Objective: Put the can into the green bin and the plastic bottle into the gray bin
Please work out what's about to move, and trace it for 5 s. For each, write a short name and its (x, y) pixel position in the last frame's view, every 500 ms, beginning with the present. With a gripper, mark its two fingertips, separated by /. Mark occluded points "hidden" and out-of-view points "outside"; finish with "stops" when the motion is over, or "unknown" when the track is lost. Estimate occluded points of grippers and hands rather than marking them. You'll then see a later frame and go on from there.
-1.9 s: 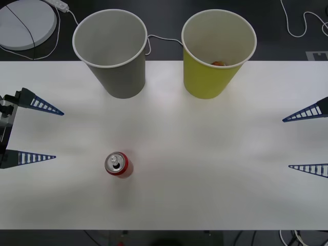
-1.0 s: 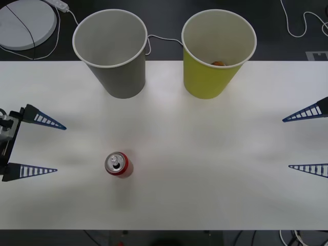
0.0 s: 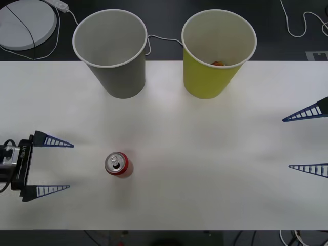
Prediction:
red soda can: (119, 165) (119, 165) (119, 165) (119, 165) (119, 165) (119, 165) (118, 162) (107, 156) (82, 145) (60, 134) (57, 121)
robot's left gripper: (69, 186)/(73, 149) (85, 186)/(86, 150) (104, 184)/(102, 150) (120, 182)/(115, 149) (132, 180)/(126, 147) (133, 175)/(129, 151) (131, 166)/(130, 158) (120, 162)/(119, 154) (94, 153)/(94, 145) (73, 138)/(72, 130) (73, 127)/(72, 119)

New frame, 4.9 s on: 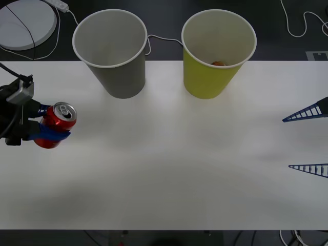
red soda can: (55, 125) (62, 110) (101, 78) (143, 47) (188, 23) (208, 15) (224, 10) (224, 27) (219, 56) (215, 72) (214, 73)
robot's left gripper: (71, 130)/(70, 122) (79, 116)/(78, 108) (108, 91)/(106, 83) (157, 57)/(153, 50) (201, 28)/(196, 22) (226, 11)/(219, 5) (238, 7)/(231, 2) (247, 10)/outside (236, 9)/outside (194, 23)/outside (130, 52)/(122, 21)

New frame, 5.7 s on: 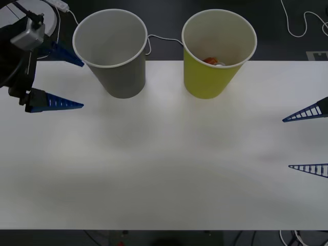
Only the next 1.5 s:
robot's left gripper: (82, 104)/(83, 67) (70, 131)/(76, 92) (60, 147)/(67, 108) (59, 155)/(65, 116)

